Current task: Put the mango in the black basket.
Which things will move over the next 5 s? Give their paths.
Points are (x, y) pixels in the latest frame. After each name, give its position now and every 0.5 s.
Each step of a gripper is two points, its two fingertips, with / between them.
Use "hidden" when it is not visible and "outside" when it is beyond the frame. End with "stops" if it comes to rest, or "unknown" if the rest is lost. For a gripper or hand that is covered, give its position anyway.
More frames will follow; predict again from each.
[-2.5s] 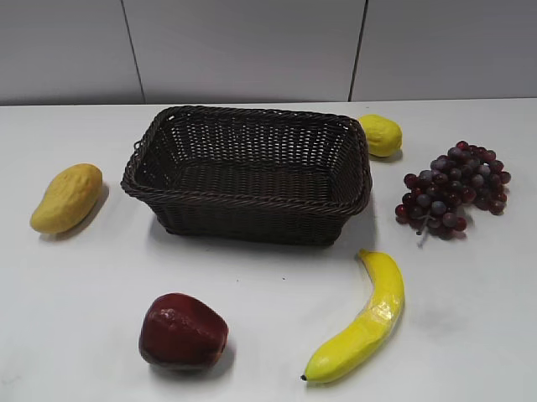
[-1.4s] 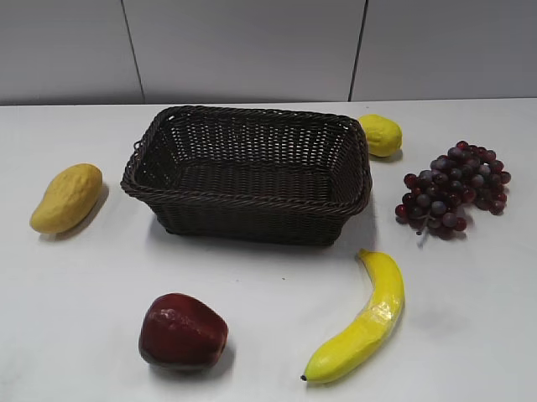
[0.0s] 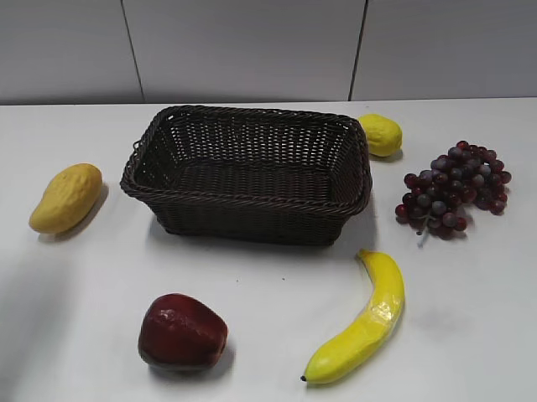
yellow-orange mango: (66, 199) (66, 199) (66, 199) (69, 199) (66, 182) (121, 163) (176, 144) (230, 126) (241, 147) (246, 170) (248, 178)
robot's left gripper: outside (30, 172)/(69, 189) (44, 184)/(82, 200) (53, 207)/(88, 221) (51, 190)/(83, 202) (91, 41)/(125, 57) (205, 76)/(234, 97) (217, 128)/(242, 149) (231, 156)/(256, 174) (232, 183)/(257, 201) (227, 171)/(260, 193)

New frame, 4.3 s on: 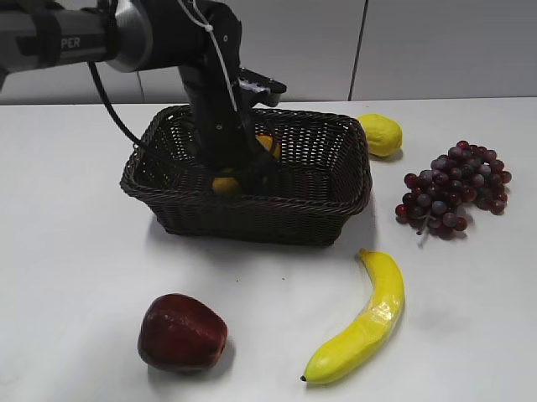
yellow-orange mango: (246, 166) (247, 177) stops
robot's left gripper: (231, 172)/(256, 190) (228, 181)/(260, 203) (232, 128)/(262, 148) (185, 51)/(220, 69) (28, 6)/(71, 11) outside outside outside outside stops

